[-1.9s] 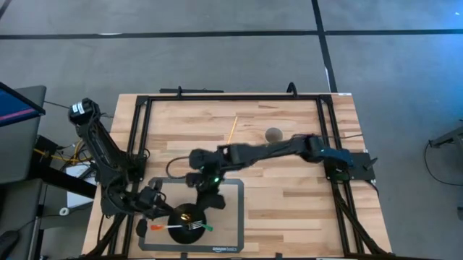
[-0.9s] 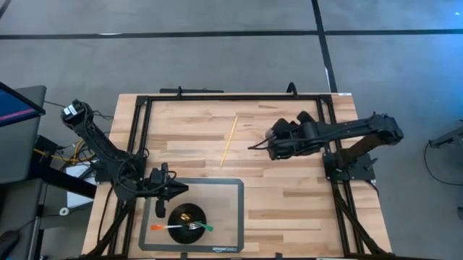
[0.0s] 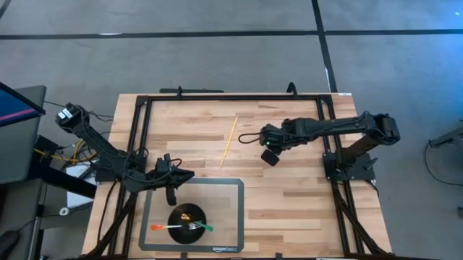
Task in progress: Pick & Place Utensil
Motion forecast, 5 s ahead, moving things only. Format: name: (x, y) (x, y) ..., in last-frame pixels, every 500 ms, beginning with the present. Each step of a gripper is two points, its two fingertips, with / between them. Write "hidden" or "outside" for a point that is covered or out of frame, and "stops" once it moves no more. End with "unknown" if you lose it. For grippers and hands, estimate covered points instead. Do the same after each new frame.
translucent plastic cup: hidden hidden hidden hidden (256, 149) (234, 186) (232, 188) (230, 189) hidden (229, 191) (229, 191)
robot's right gripper: (272, 145)/(274, 142) (267, 142)/(270, 139) (264, 144)/(267, 141) (266, 142)/(266, 142) (252, 157)/(252, 157) (240, 192)/(240, 192) (234, 201)/(234, 201) (230, 201)/(230, 200) (226, 201)/(226, 197) (229, 193)/(230, 189) (239, 145)/(241, 141)

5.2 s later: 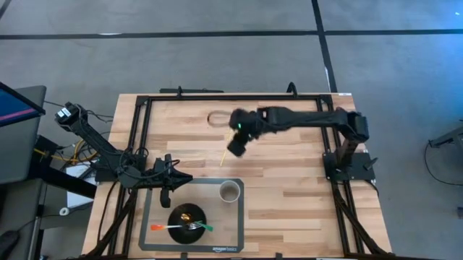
yellow straw: (229, 142) (229, 142) (235, 141) (238, 144) (239, 150) (225, 161) (207, 189) (207, 198) (218, 194) (230, 192) (228, 187)
robot's right gripper: (235, 140)/(236, 137) (233, 124)/(235, 123) (229, 127)/(232, 126) (228, 133)/(230, 133) (229, 141)/(229, 141) (219, 149)/(219, 149) (208, 204)/(208, 203) (195, 201)/(195, 201) (220, 191)/(220, 190) (225, 186)/(225, 185) (221, 183)/(221, 182)

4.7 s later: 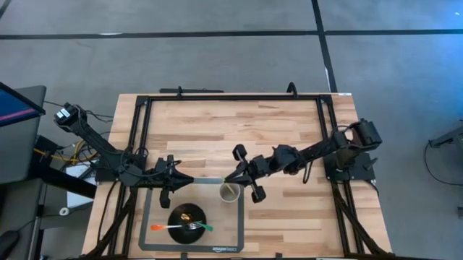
yellow straw: (229, 188) (228, 187) (222, 186) (214, 186) stops
robot's left gripper: (194, 179)/(194, 181) (194, 179)/(194, 181) (194, 179)/(194, 181) (194, 179)/(194, 181) (180, 167)/(180, 169) (176, 170)/(176, 172) (179, 155)/(178, 156) (178, 150)/(178, 150) (179, 144)/(179, 144) (181, 147)/(181, 147) (183, 154)/(183, 154)
robot's right gripper: (224, 182)/(224, 181) (220, 188)/(220, 188) (218, 181)/(217, 178) (230, 177)/(229, 172) (265, 163)/(264, 159) (268, 149)/(268, 145) (277, 143)/(277, 140) (283, 147)/(284, 144) (286, 150)/(286, 147) stops

